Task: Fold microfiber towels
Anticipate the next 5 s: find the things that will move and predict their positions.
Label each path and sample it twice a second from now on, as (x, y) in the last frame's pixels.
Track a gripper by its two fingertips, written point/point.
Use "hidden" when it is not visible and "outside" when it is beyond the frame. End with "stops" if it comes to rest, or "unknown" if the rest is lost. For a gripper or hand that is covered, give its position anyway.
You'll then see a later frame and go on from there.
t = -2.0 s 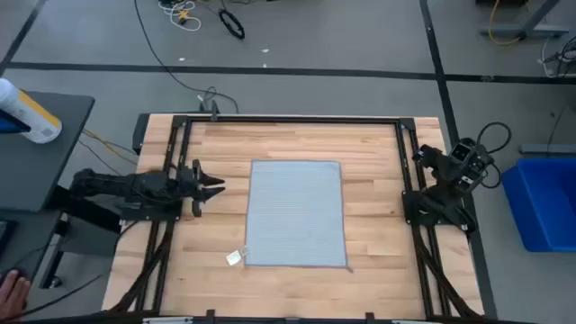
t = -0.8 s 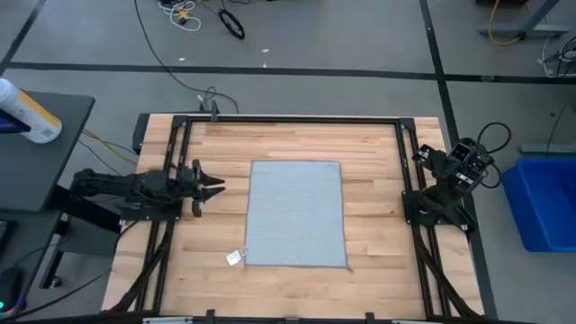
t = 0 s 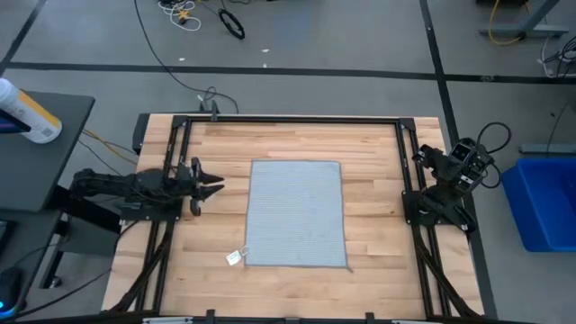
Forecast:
robot's left gripper: (224, 179)/(224, 185) (218, 164)/(220, 171) (223, 178)/(224, 184) (223, 171)/(224, 177) (232, 188)/(233, 193) (243, 239)/(242, 244) (246, 266)/(244, 275) (251, 260)/(250, 274) (252, 261)/(251, 274) (249, 266)/(248, 279) (247, 263)/(247, 276)
robot's right gripper: (435, 154)/(425, 148) (436, 154)/(425, 148) (379, 181)/(381, 174) (381, 174)/(381, 172) (360, 210)/(360, 206) (337, 257)/(335, 246) (338, 282)/(336, 268) (344, 279)/(344, 264) (347, 275)/(347, 261) stops

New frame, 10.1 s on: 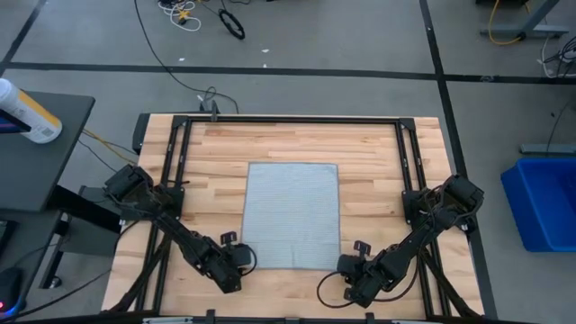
light blue microfiber towel: (292, 216) (292, 216) (292, 217) (292, 217) (292, 218) (291, 217) (291, 216) (290, 214) (289, 210) (290, 205) (291, 199)
robot's left gripper: (240, 259)/(241, 269) (239, 260)/(240, 275) (242, 262)/(243, 276) (241, 261)/(242, 274) (241, 268)/(241, 268) (242, 264)/(242, 265) (241, 265)/(241, 266) (234, 258)/(234, 259) (232, 252)/(232, 252) (230, 240)/(230, 241) (233, 217)/(233, 217)
robot's right gripper: (345, 274)/(346, 269) (345, 274)/(346, 269) (345, 275)/(346, 269) (345, 276)/(346, 269) (345, 275)/(346, 269) (345, 271)/(346, 271) (346, 270)/(346, 270) (347, 264)/(347, 264) (346, 264)/(346, 264) (349, 250)/(349, 250) (350, 235)/(350, 235)

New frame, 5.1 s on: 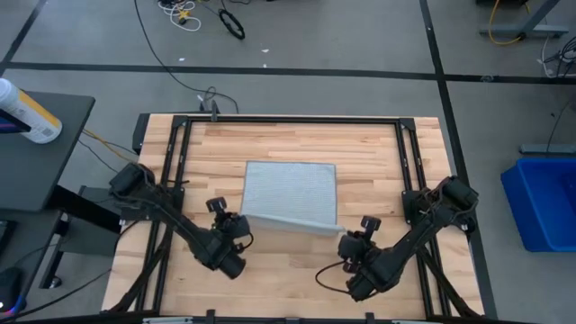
light blue microfiber towel: (291, 198) (291, 193) (291, 190) (291, 188) stops
robot's left gripper: (234, 212)/(234, 212) (233, 196)/(233, 197) (237, 183)/(237, 183) (244, 174)/(244, 175) (246, 179)/(246, 180) (243, 180)/(243, 180) (241, 168)/(242, 168) (244, 163)/(244, 163) (245, 161)/(246, 163) (240, 162)/(247, 167) (239, 174)/(246, 180)
robot's right gripper: (350, 230)/(350, 230) (346, 210)/(346, 210) (347, 194)/(347, 194) (350, 191)/(350, 191) (351, 192)/(351, 192) (349, 189)/(349, 189) (345, 173)/(345, 173) (346, 174)/(346, 174) (346, 170)/(348, 168) (345, 174)/(352, 166) (341, 195)/(349, 186)

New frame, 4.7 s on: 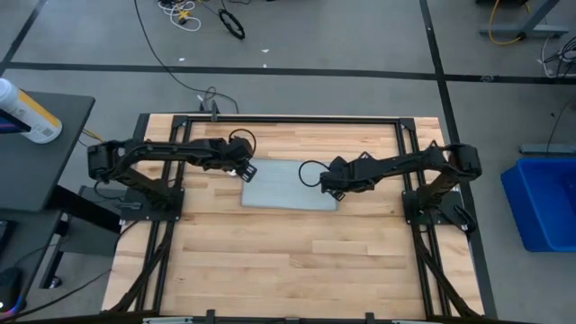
robot's left gripper: (239, 160)/(246, 165) (242, 186)/(248, 193) (238, 206)/(242, 217) (240, 206)/(243, 217) (244, 203)/(246, 215) (246, 204)/(248, 216) (246, 204)/(247, 216) (245, 201)/(248, 213) (240, 202)/(244, 213) (233, 199)/(238, 210) (226, 200)/(230, 211)
robot's right gripper: (344, 177)/(350, 170) (342, 212)/(348, 201) (333, 229)/(337, 217) (330, 228)/(333, 215) (327, 218)/(330, 206) (332, 218)/(334, 206) (337, 219)/(339, 207) stops

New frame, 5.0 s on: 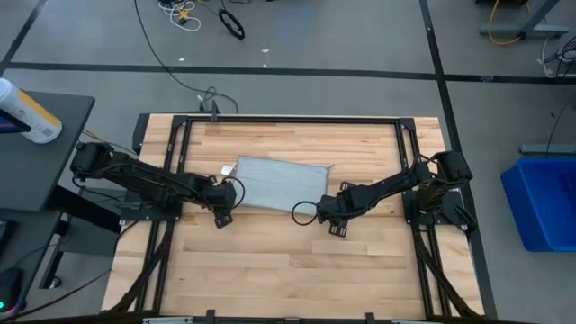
robot's right gripper: (335, 214)/(338, 204) (332, 215)/(336, 204) (316, 223)/(319, 211) (312, 223)/(315, 211) (315, 223)/(318, 211) (316, 225)/(320, 212) (316, 224)/(319, 212) (319, 215)/(320, 210) (320, 212)/(320, 212) (319, 213)/(319, 213) (323, 216)/(323, 216)

